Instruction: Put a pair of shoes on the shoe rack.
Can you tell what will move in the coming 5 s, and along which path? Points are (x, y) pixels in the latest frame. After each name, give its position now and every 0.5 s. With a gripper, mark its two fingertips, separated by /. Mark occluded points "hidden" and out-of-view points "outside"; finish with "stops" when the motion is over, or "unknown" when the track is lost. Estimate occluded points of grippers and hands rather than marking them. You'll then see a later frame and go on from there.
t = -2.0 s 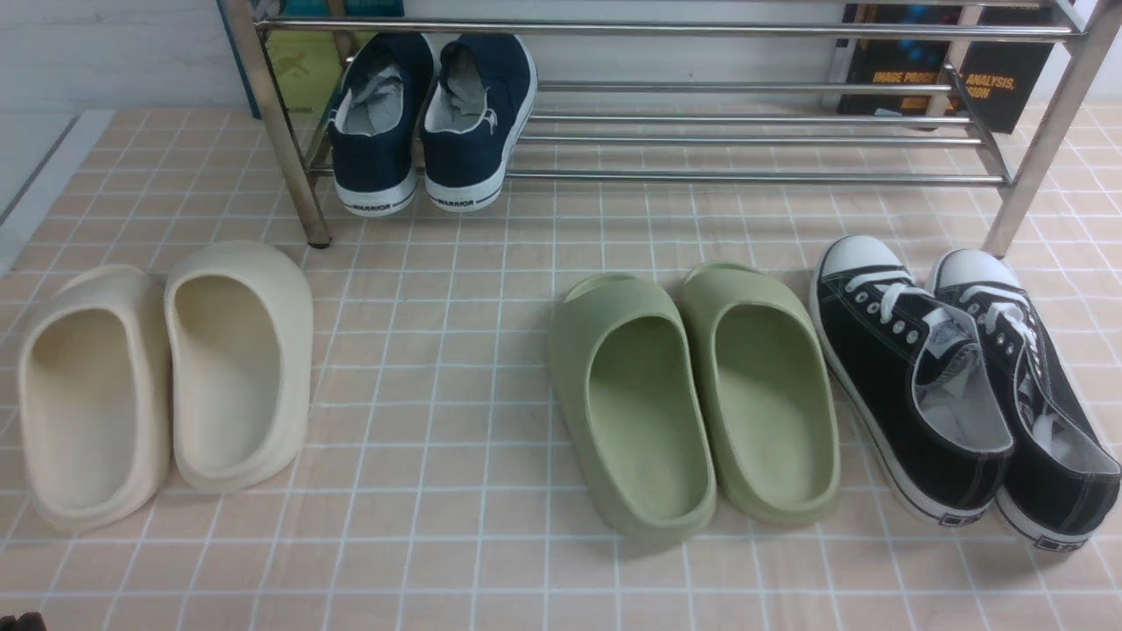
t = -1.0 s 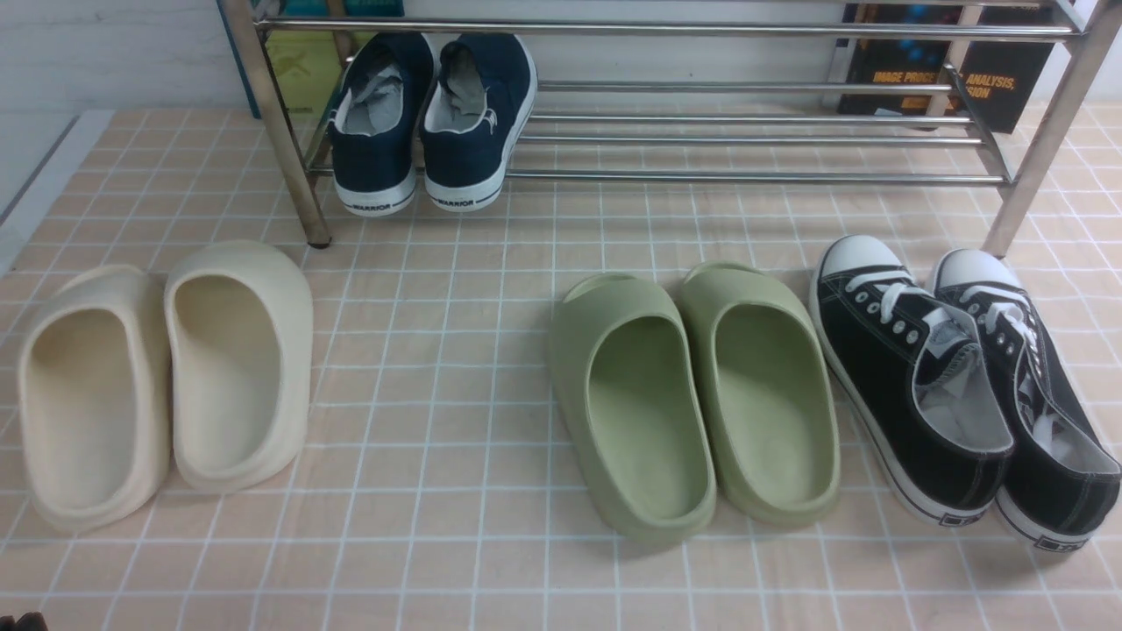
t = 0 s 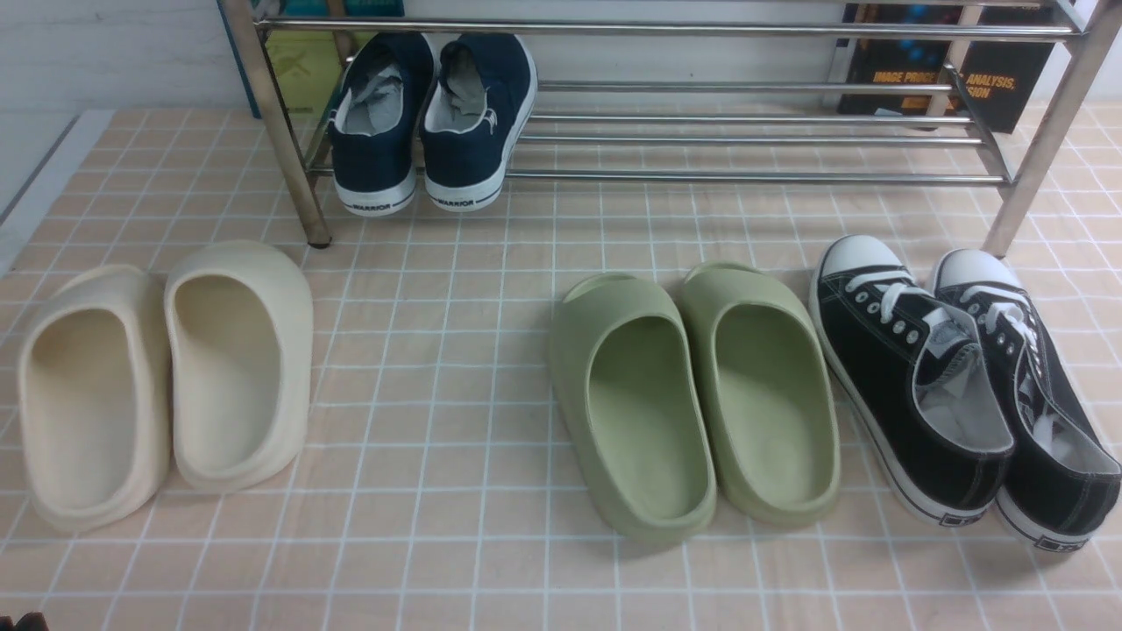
black canvas sneaker: (912, 380) (912, 380) (912, 380) (912, 380) (912, 380) (912, 380) (912, 380) (929, 351) (891, 203) (831, 138) (831, 133)
black robot gripper: outside outside outside outside (952, 379)/(989, 431) (882, 408)/(943, 438) (878, 456)/(926, 470) (889, 424)/(926, 438) (836, 277)/(871, 291) (771, 198)/(806, 209) (779, 187)/(811, 199)

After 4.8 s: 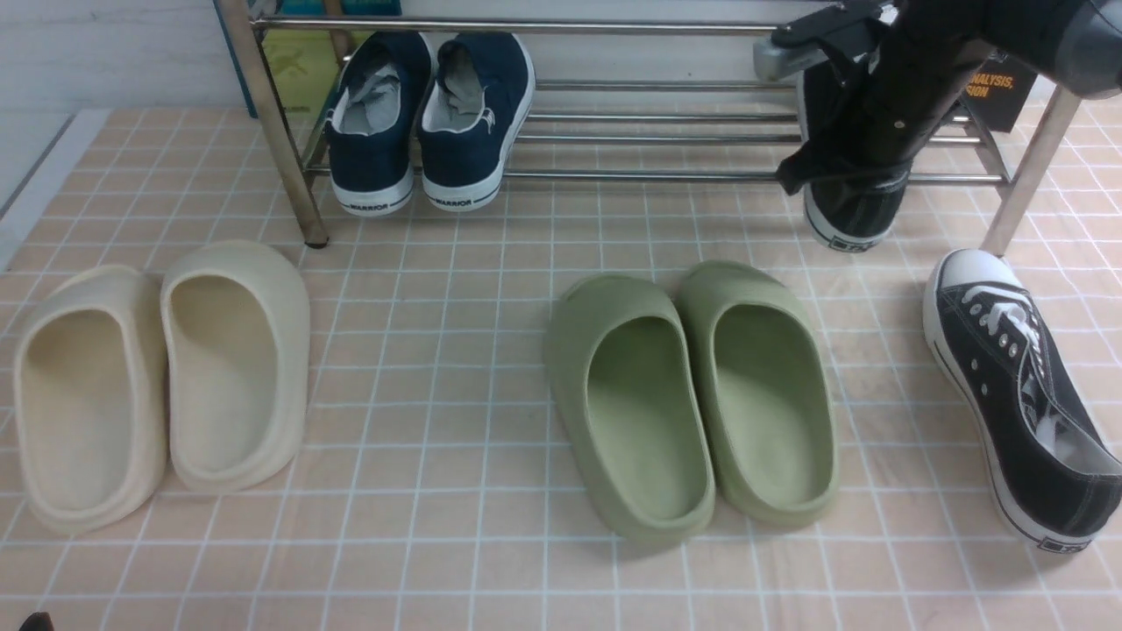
black canvas sneaker: (852, 128) (799, 140) stops
black canvas sneaker: (1024, 400) (1024, 400) (1024, 400) (1024, 400) (1024, 400) (1024, 400) (1024, 400) (1048, 289) (1005, 182) (949, 150) (899, 125)
black robot gripper: (787, 182)/(820, 195) (766, 195)/(798, 207) (764, 179)/(799, 191) (831, 131)/(863, 164) (955, 229)/(985, 275) (1015, 393)/(1057, 431) (976, 450)/(1020, 471) (1005, 331)/(1043, 351) (954, 216)/(991, 230) (901, 181)/(937, 195) (857, 148)/(892, 163)

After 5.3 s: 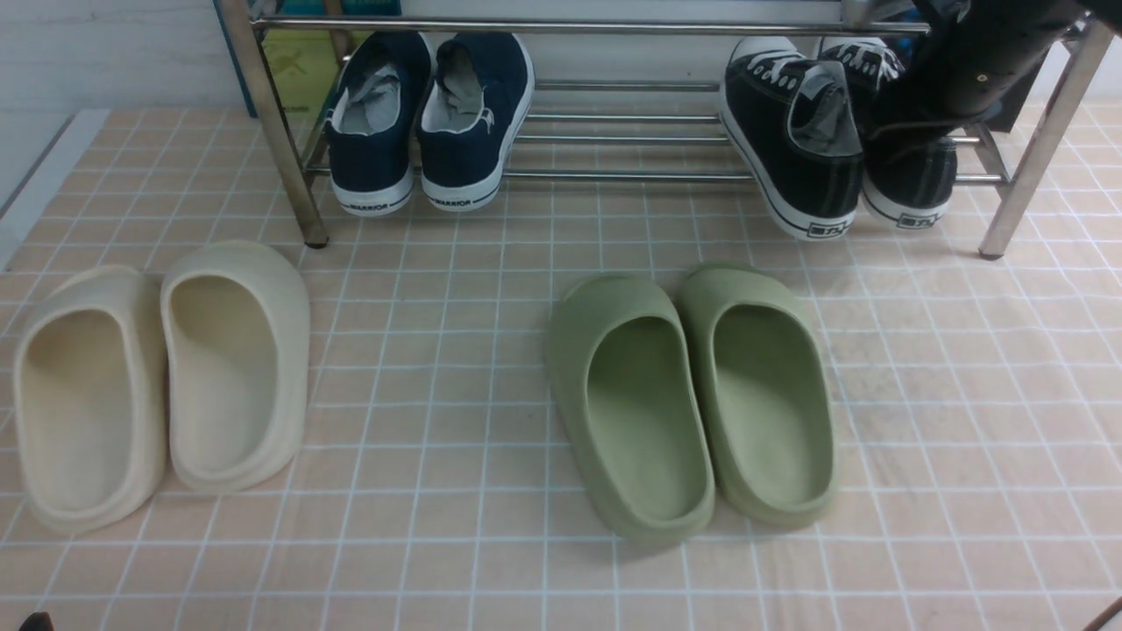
black robot gripper: (863, 133)/(898, 154) (995, 43)/(1014, 65) outside outside outside outside outside outside outside outside outside

